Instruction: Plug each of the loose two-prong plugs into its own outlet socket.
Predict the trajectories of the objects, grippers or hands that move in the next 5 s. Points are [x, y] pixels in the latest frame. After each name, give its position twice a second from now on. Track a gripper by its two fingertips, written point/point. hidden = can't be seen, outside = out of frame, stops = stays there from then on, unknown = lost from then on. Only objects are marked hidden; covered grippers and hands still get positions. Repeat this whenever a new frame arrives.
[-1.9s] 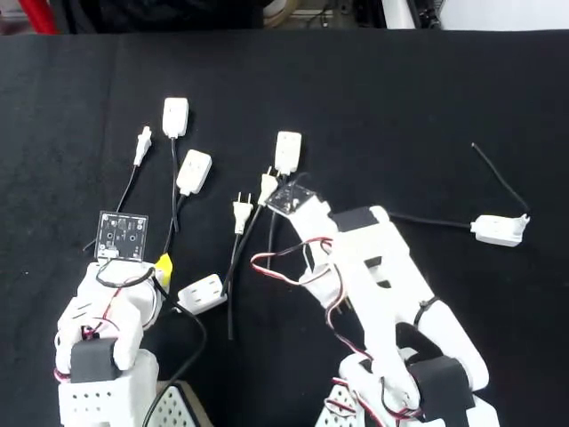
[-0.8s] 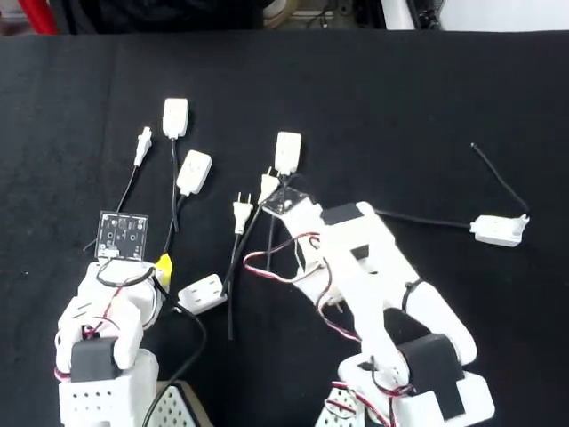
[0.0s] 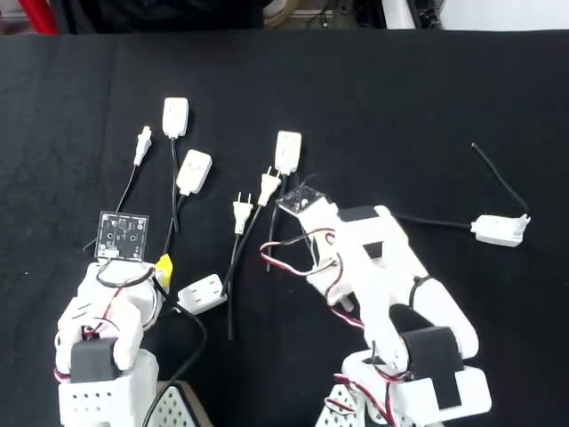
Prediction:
white two-prong plug with black cord: hidden hidden [329, 231] [295, 203] [248, 214] [247, 234] [248, 239] [238, 237] [232, 236] hidden hidden
left gripper: [166, 254]/[130, 247] [166, 254]/[130, 247] [170, 255]/[133, 247] [235, 250]/[200, 237] [248, 257]/[215, 237] [236, 253]/[204, 230] [237, 252]/[204, 230] [231, 251]/[199, 230] [211, 251]/[179, 233] [172, 254]/[137, 241] [132, 257]/[95, 249]
right gripper: [350, 307]/[362, 298] [356, 297]/[369, 289] [332, 255]/[346, 248] [289, 215]/[304, 211] [242, 227]/[258, 222] [239, 246]/[254, 239] [240, 249]/[255, 243] [231, 249]/[246, 241] [222, 254]/[237, 246] [215, 268]/[230, 259] [209, 282]/[222, 272]

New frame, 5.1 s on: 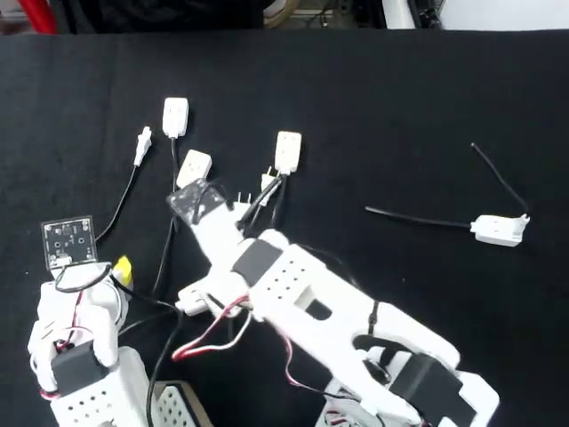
white outlet socket with black cord: [202, 294] [202, 294] [202, 295] [201, 297] [200, 301] [224, 293] [258, 274] [253, 273] [242, 281] [230, 291] [230, 291]
right gripper: [207, 285]/[220, 275] [206, 287]/[219, 277] [204, 288]/[217, 278] [207, 289]/[220, 280] [202, 296]/[215, 286] [225, 289]/[239, 279] [261, 273]/[275, 263] [259, 272]/[272, 262] [246, 278]/[260, 269] [231, 287]/[244, 278] [229, 288]/[242, 278]

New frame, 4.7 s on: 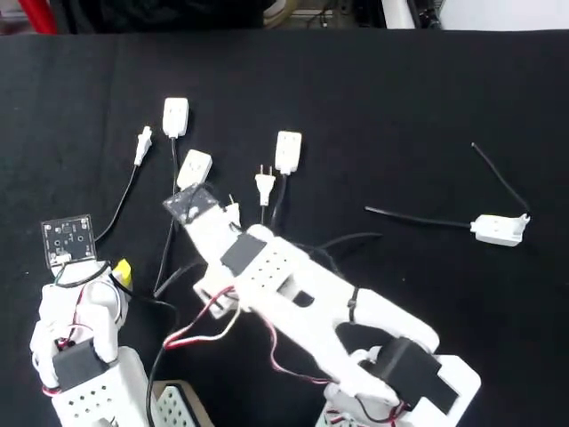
white outlet socket with black cord: [225, 294] [233, 289] [240, 284] [306, 267] [386, 246] [466, 226] [457, 238] [443, 239] stops
left gripper: [124, 259]/[87, 253] [124, 259]/[87, 253] [124, 259]/[87, 253] [125, 259]/[88, 253] [126, 259]/[89, 253] [127, 259]/[90, 253] [127, 259]/[90, 253] [127, 259]/[90, 253] [124, 240]/[84, 238] [135, 221]/[93, 221] [165, 202]/[127, 199]
right gripper: [225, 291]/[238, 281] [232, 286]/[245, 276] [239, 281]/[252, 271] [307, 266]/[321, 259] [391, 248]/[407, 245] [476, 230]/[492, 230] [465, 236]/[485, 236] [440, 220]/[476, 222] [363, 238]/[395, 234] [316, 250]/[347, 243] [316, 253]/[346, 246]

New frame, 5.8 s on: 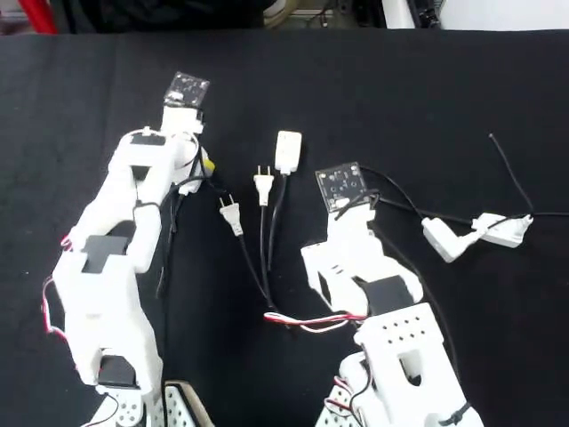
left gripper: [213, 171]/[180, 165] [211, 212]/[184, 203] [209, 254]/[187, 241] [212, 290]/[195, 273] [220, 317]/[206, 295] [216, 331]/[204, 308] [213, 330]/[201, 307] [213, 326]/[201, 302] [216, 319]/[204, 296] [222, 312]/[208, 289] [228, 310]/[212, 286]

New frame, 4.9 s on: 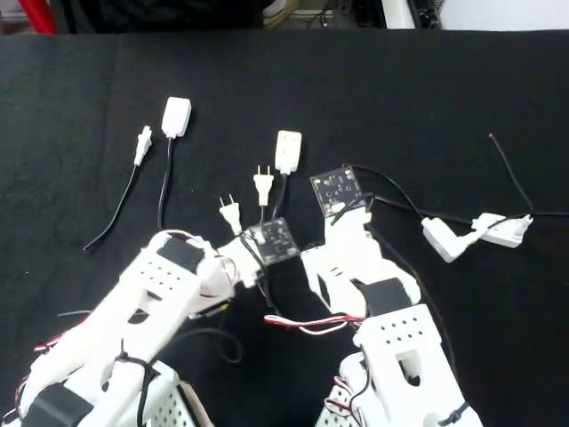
white two-prong plug with black cord: [231, 216] [231, 216] [231, 216] [231, 216] [231, 216] hidden hidden hidden [230, 216] [230, 215] [262, 230]
left gripper: [226, 306]/[212, 283] [238, 318]/[211, 281] [226, 305]/[198, 272] [213, 286]/[185, 259] [177, 269]/[145, 256] [158, 270]/[124, 261] [160, 276]/[127, 265] stops
right gripper: [314, 262]/[344, 254] [314, 262]/[344, 254] [314, 262]/[344, 254] [314, 262]/[344, 254] [276, 279]/[304, 265] [230, 261]/[255, 244] [222, 241]/[246, 222] [222, 232]/[246, 214] [225, 226]/[242, 213] [229, 223]/[241, 210] [263, 238]/[271, 223]

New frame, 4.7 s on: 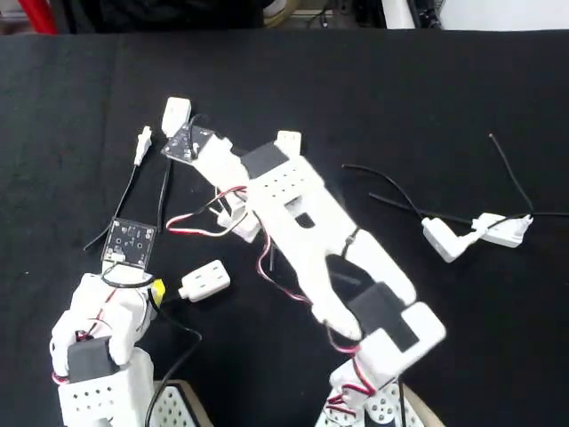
white two-prong plug with black cord: [230, 213] [283, 240] hidden hidden hidden hidden hidden [307, 301] [303, 319] [301, 325] [301, 326]
right gripper: [230, 222]/[241, 209] [285, 248]/[291, 233] [297, 278]/[301, 263] [308, 308]/[312, 292] [319, 331]/[322, 315] [326, 328]/[329, 312] [326, 325]/[329, 308] [312, 310]/[316, 294] [309, 327]/[311, 311] [308, 333]/[309, 317] [308, 334]/[309, 318]

